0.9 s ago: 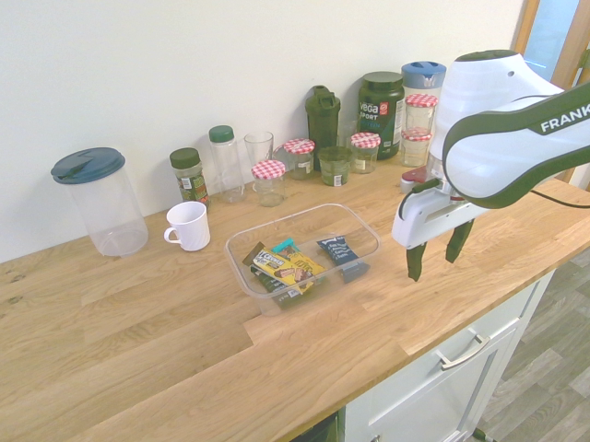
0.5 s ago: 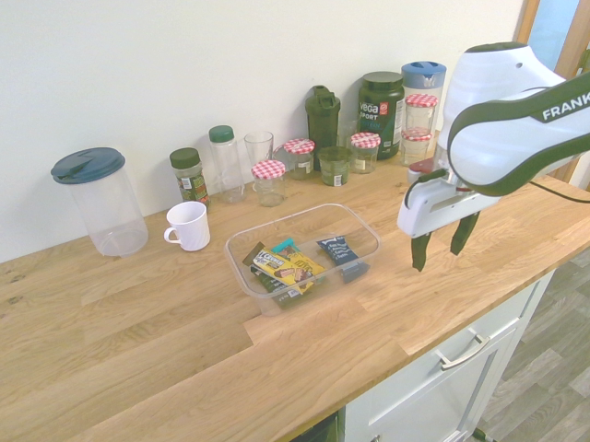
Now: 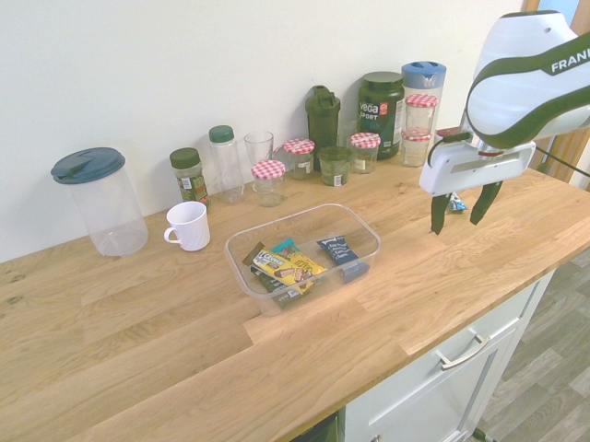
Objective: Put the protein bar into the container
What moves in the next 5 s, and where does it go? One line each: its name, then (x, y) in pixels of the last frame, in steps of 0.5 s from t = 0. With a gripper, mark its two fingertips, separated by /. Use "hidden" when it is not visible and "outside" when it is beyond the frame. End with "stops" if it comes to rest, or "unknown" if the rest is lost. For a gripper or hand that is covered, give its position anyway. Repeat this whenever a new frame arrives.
light blue protein bar: (451, 197) (451, 197) (451, 197) (451, 197) (451, 197) (451, 197) (444, 191) (428, 181) (381, 187) (331, 206) (319, 224)
robot gripper: (436, 234)/(474, 225) (433, 211)/(469, 206) (439, 207)/(474, 203) (445, 205)/(479, 202) (444, 206)/(473, 203) (448, 206)/(465, 204) (444, 202)/(454, 200) (430, 196)/(438, 193) (383, 203)/(392, 200) (333, 222)/(342, 218) (319, 239)/(328, 235)

